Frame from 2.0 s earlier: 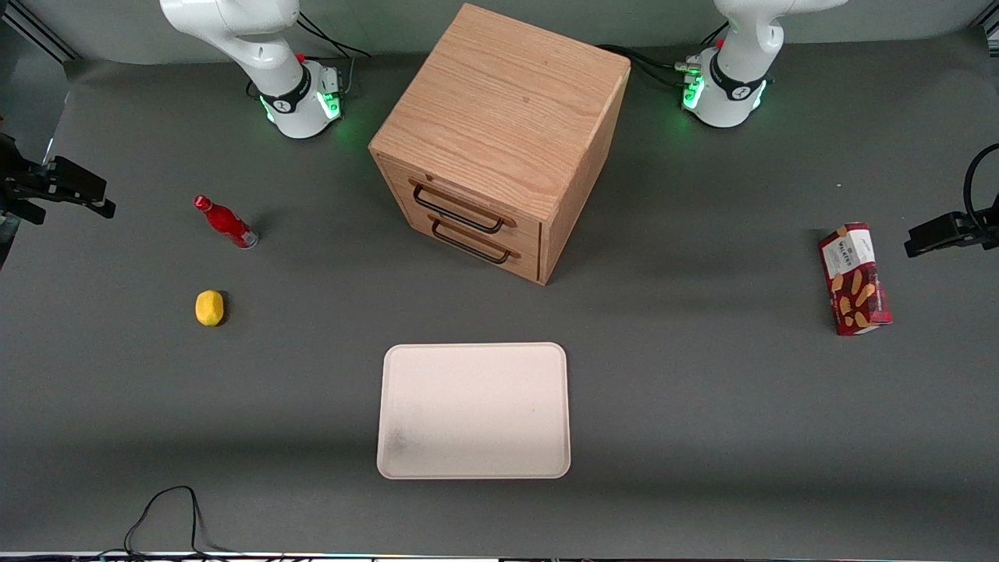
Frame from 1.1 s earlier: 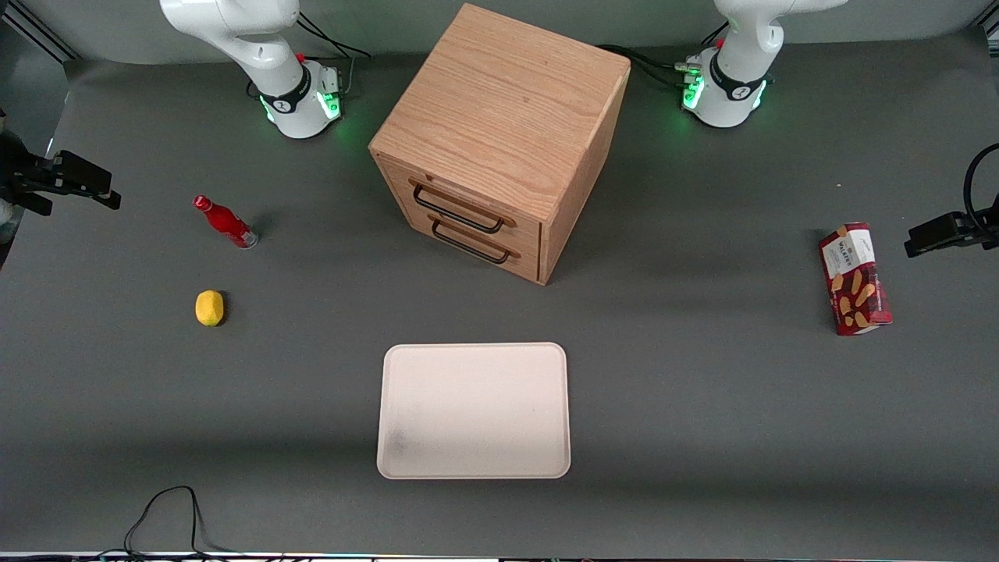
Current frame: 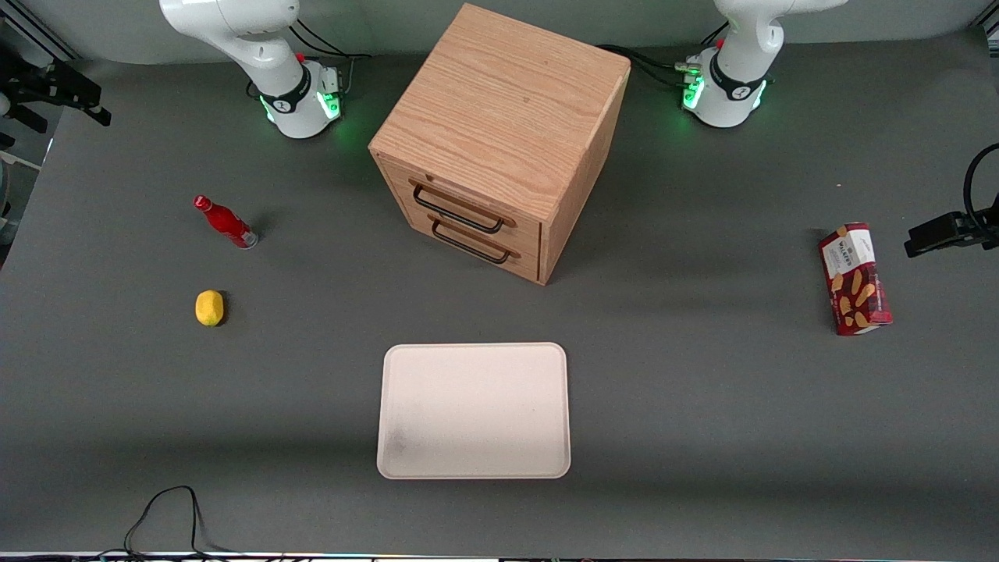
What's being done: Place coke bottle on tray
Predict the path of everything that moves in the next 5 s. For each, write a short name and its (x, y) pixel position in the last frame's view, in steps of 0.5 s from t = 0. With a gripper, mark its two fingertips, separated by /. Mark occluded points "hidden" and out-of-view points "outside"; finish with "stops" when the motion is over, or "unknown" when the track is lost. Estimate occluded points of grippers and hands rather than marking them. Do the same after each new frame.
gripper: (50, 129)/(108, 123) (54, 117)/(109, 110) (65, 128)/(119, 120) (119, 180)/(168, 172) (154, 201)/(199, 193) (174, 216)/(215, 209) (185, 220)/(224, 212) (190, 222)/(229, 214) (192, 221)/(231, 212) (196, 218)/(233, 208) (206, 217)/(222, 212)

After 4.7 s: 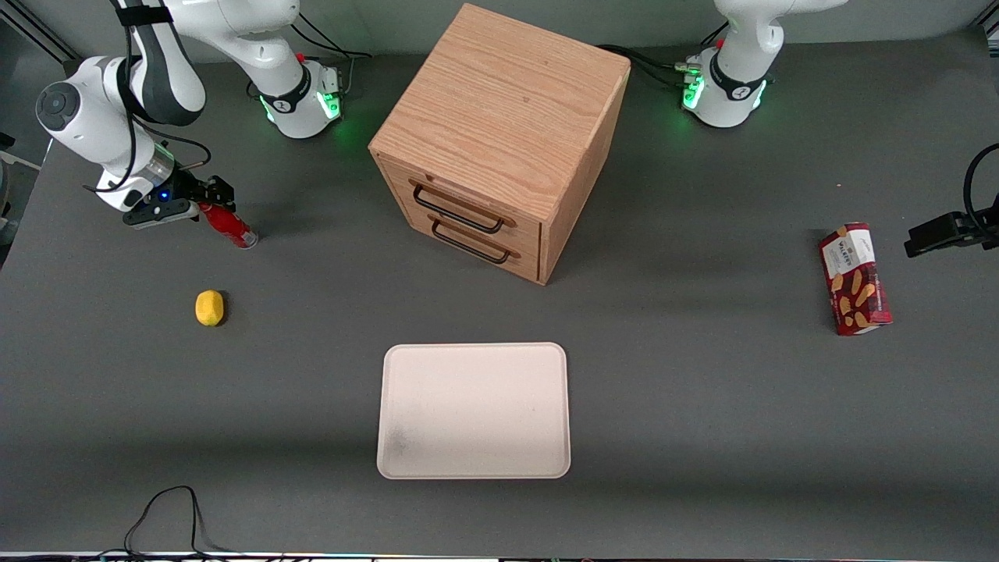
red coke bottle: (226, 223) (221, 220) (191, 209) (131, 189) (99, 182) (149, 261) (219, 308) (291, 347) (362, 386) (389, 413) (401, 431)
gripper: (199, 218)/(232, 210) (205, 214)/(221, 210) (174, 207)/(192, 203) (100, 180)/(122, 175) (55, 166)/(80, 160) (105, 251)/(130, 242) (213, 337)/(238, 327) (314, 373)/(337, 364) (342, 381)/(365, 372) (372, 408)/(392, 400) (385, 426)/(404, 419)

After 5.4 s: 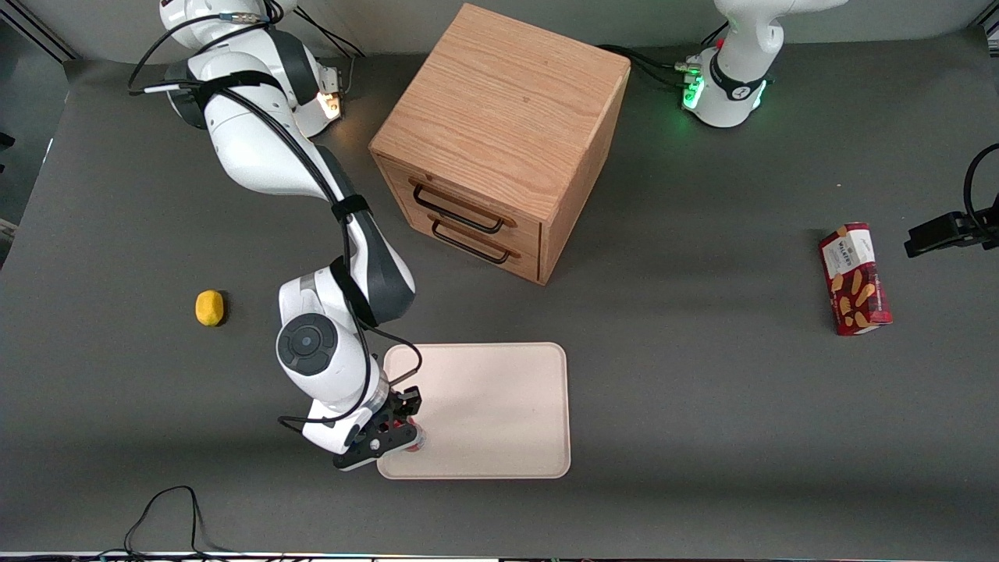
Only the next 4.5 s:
gripper: (385, 428)/(404, 421) (379, 431)/(410, 420) (363, 430)/(412, 412) (271, 348)/(329, 334) (152, 247)/(214, 240) (89, 219)/(150, 217) (54, 233)/(118, 229) (57, 231)/(120, 227) (61, 226)/(124, 221) (66, 217)/(128, 212)

